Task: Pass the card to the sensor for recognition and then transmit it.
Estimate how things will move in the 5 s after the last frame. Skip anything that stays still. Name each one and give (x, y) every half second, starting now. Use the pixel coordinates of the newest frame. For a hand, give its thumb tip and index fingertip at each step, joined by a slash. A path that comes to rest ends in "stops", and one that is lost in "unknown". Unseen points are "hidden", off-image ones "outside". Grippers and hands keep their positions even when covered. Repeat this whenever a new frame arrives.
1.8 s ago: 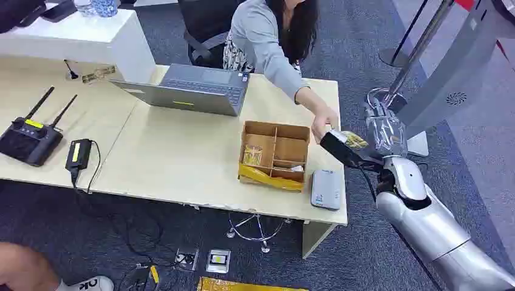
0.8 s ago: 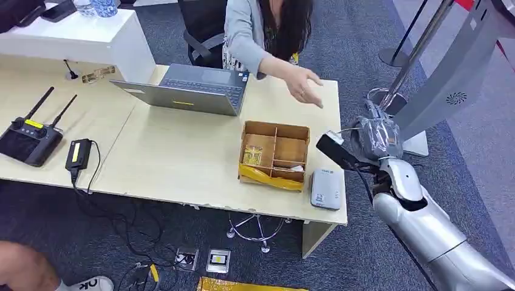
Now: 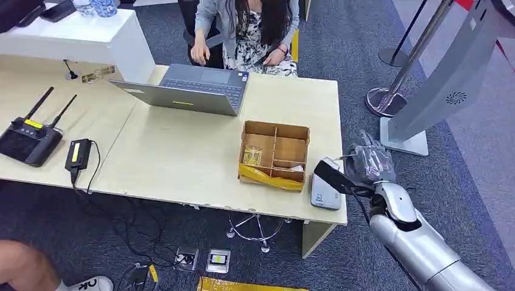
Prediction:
yellow patterned card: (343, 158) (337, 170) (331, 182) (330, 185) (340, 174) (346, 152) (333, 133) (324, 129) (319, 127) (308, 107) (299, 100)
robot hand: (345, 162)/(351, 150) (339, 174)/(345, 163) (334, 187)/(338, 175) (333, 189)/(337, 177) (341, 179)/(344, 168) (346, 157)/(349, 145) (333, 139)/(333, 126) (324, 135)/(324, 121) (320, 134)/(319, 120) (312, 144)/(316, 106) (322, 140)/(339, 106)
human hand on the right: (267, 59)/(263, 65) (268, 59)/(264, 65) (268, 59)/(265, 65) (269, 59)/(269, 66) (271, 62)/(273, 70) (279, 69)/(282, 76) (299, 61)/(301, 68) (305, 108)/(311, 121) (307, 116)/(312, 128) (304, 97)/(307, 106) (294, 88)/(298, 97)

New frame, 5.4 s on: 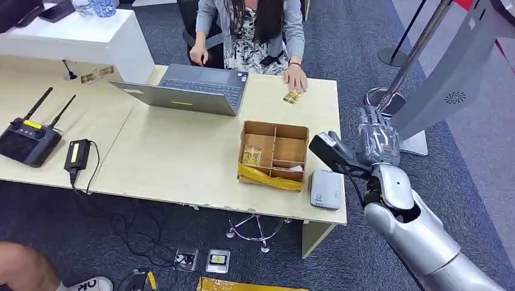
robot hand: (333, 135)/(361, 109) (330, 160)/(358, 120) (318, 186)/(338, 138) (306, 193)/(322, 144) (294, 193)/(307, 145) (283, 192)/(294, 147) (275, 191)/(285, 147) (272, 189)/(281, 145) (272, 189)/(280, 144) stops

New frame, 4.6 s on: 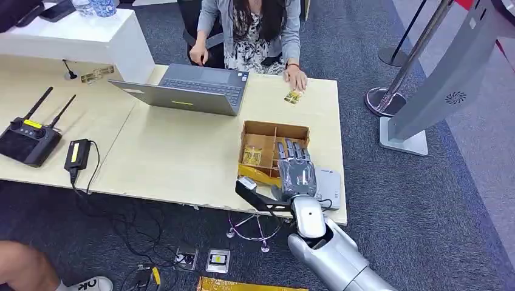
robot hand: (273, 187)/(279, 143) (272, 191)/(276, 147) (274, 187)/(277, 150) (274, 189)/(276, 148) (278, 179)/(276, 161) (281, 177)/(278, 165) (278, 165)/(275, 153) (274, 149)/(271, 137) (270, 133)/(267, 121) (272, 126)/(269, 114) (274, 120)/(271, 109)
human hand on the right: (286, 80)/(292, 89) (286, 80)/(292, 89) (286, 80)/(292, 89) (286, 80)/(292, 89) (286, 80)/(292, 89) (286, 80)/(292, 89) (285, 77)/(292, 86) (284, 73)/(291, 83) (282, 68)/(291, 79) (278, 91)/(285, 98) (278, 104)/(284, 109)

